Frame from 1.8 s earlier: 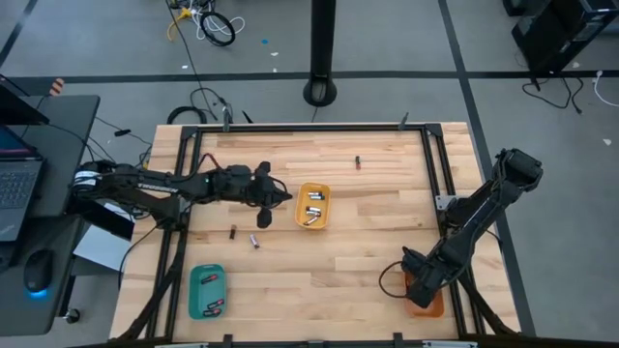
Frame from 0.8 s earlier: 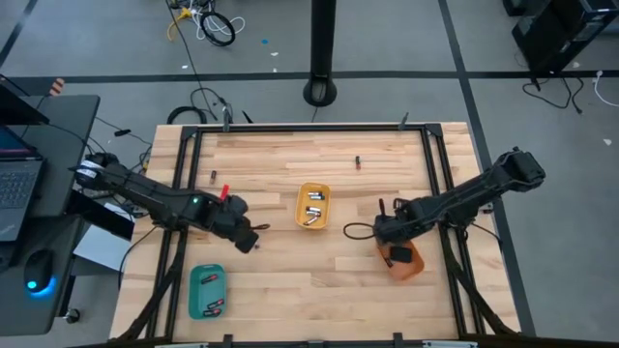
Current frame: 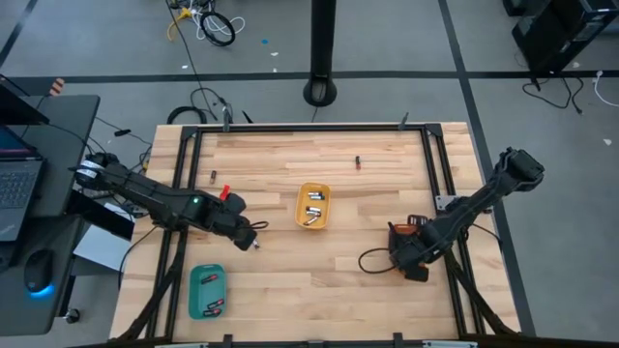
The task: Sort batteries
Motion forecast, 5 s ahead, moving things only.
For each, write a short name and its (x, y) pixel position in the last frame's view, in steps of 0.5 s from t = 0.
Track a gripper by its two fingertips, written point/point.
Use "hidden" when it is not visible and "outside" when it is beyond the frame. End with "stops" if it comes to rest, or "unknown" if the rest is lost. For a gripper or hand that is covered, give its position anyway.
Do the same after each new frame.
robot's left gripper: (240, 227)/(240, 228) (239, 229)/(239, 229) (230, 226)/(231, 226) (225, 228)/(231, 231) (227, 234)/(235, 237) (229, 235)/(236, 237) (232, 235)/(234, 237) (254, 221)/(255, 223) (281, 219)/(283, 221) (308, 226)/(308, 228) (320, 226)/(320, 229)
robot's right gripper: (410, 252)/(410, 252) (393, 243)/(393, 242) (374, 234)/(374, 234) (373, 233)/(373, 233) (372, 232)/(372, 232) (372, 232)/(372, 232) (372, 232)/(372, 232) (373, 228)/(373, 228) (354, 237)/(354, 236) (342, 232)/(342, 230) (332, 235)/(330, 224)

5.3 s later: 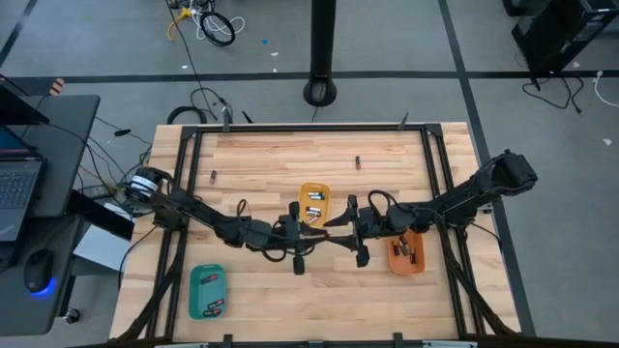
black and copper battery: (327, 235) (328, 234) (328, 233) hidden hidden hidden hidden (403, 246) stops
robot's left gripper: (329, 233)/(329, 236) (330, 234)/(330, 237) (329, 231)/(330, 237) (325, 223)/(326, 230) (327, 212)/(328, 216) (329, 197)/(329, 197) (319, 182)/(319, 182) (277, 190)/(277, 190) (261, 201)/(261, 201) (263, 217)/(263, 218) (265, 219)/(265, 220)
robot's right gripper: (325, 238)/(324, 225) (325, 234)/(324, 229) (326, 233)/(325, 228) (356, 229)/(357, 225) (398, 242)/(400, 240) (412, 255)/(416, 252) (405, 257)/(411, 249) (358, 217)/(358, 216) (337, 218)/(337, 217) (346, 184)/(348, 182) (355, 167)/(359, 164)

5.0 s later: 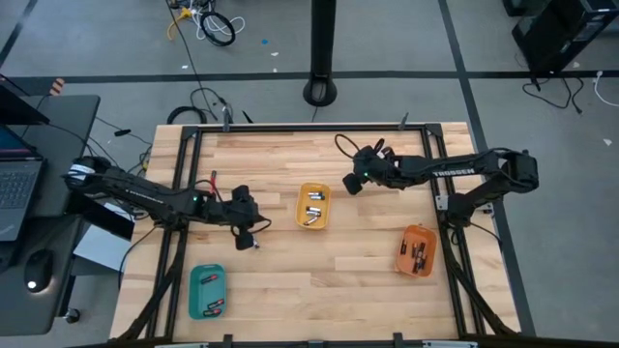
red and black battery: hidden hidden (358, 162) (358, 162) (358, 162) hidden hidden (326, 201) (323, 206) (318, 215) (313, 224)
robot's left gripper: (265, 219)/(265, 220) (266, 219)/(266, 219) (265, 207)/(265, 208) (265, 207)/(265, 207) (265, 207)/(265, 207) (265, 207)/(265, 207) (267, 204)/(267, 204) (284, 204)/(284, 205) (297, 210)/(297, 218) (307, 216)/(306, 230) (310, 218)/(308, 232)
robot's right gripper: (355, 167)/(359, 164) (356, 164)/(361, 160) (358, 163)/(364, 160) (360, 166)/(367, 163) (359, 164)/(366, 162) (357, 167)/(364, 165) (356, 170)/(358, 168) (337, 187)/(339, 184) (319, 220)/(319, 216) (316, 227)/(316, 223) (316, 227)/(316, 223)

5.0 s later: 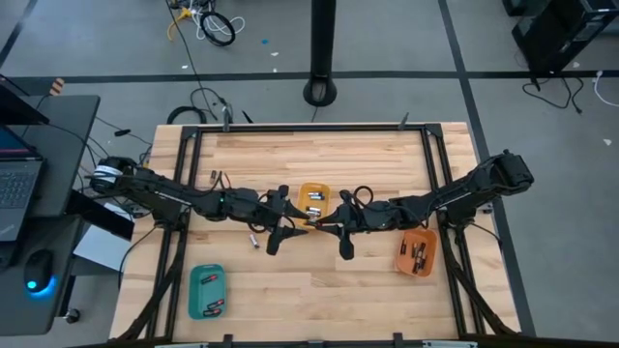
red and black battery: (313, 224) (313, 224) (313, 224) (311, 224) (286, 240) (254, 263) hidden hidden hidden (221, 290) (221, 290)
robot's left gripper: (310, 218)/(308, 232) (315, 222)/(314, 233) (315, 225)/(314, 230) (315, 224)/(314, 228) (295, 232)/(294, 236) (227, 281)/(226, 285) (204, 288)/(204, 291) (205, 289)/(205, 292) (206, 287)/(206, 295) (223, 267)/(222, 275) (245, 236)/(245, 237)
robot's right gripper: (316, 227)/(316, 223) (316, 227)/(316, 223) (316, 227)/(316, 223) (316, 226)/(316, 221) (320, 216)/(322, 204) (320, 209)/(322, 199) stops

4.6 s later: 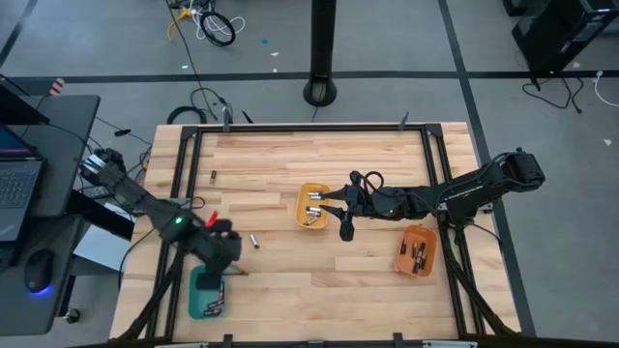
robot's left gripper: (230, 260)/(228, 266) (245, 234)/(244, 236) (251, 240)/(249, 242) (255, 235)/(249, 242) (257, 236)/(253, 241) (257, 240)/(255, 243) (272, 238)/(272, 238) (284, 220)/(281, 228) (290, 216)/(287, 226) (291, 214)/(294, 223) (295, 207)/(299, 216)

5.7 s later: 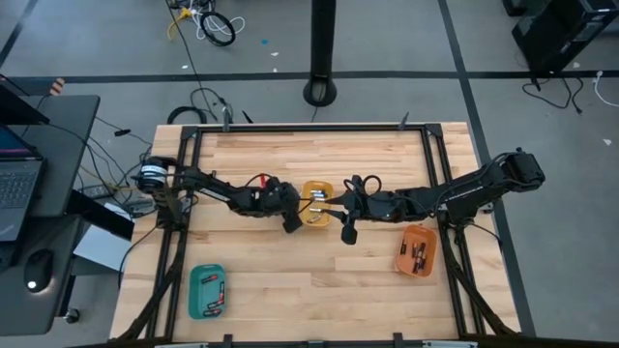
silver battery: hidden hidden (283, 192) (309, 203) hidden hidden hidden (314, 202) stops
robot's left gripper: (294, 198)/(297, 203) (287, 196)/(288, 198) (276, 193)/(277, 195) (306, 204)/(306, 206) (311, 203)/(311, 205) (311, 203)/(310, 207) (314, 193)/(313, 200) (271, 176)/(272, 177) (215, 179)/(218, 181) (209, 175)/(220, 180) (205, 178)/(217, 180)
robot's right gripper: (323, 210)/(325, 202) (323, 210)/(325, 202) (324, 210)/(325, 203) (337, 200)/(340, 192) (343, 198)/(345, 192) stops

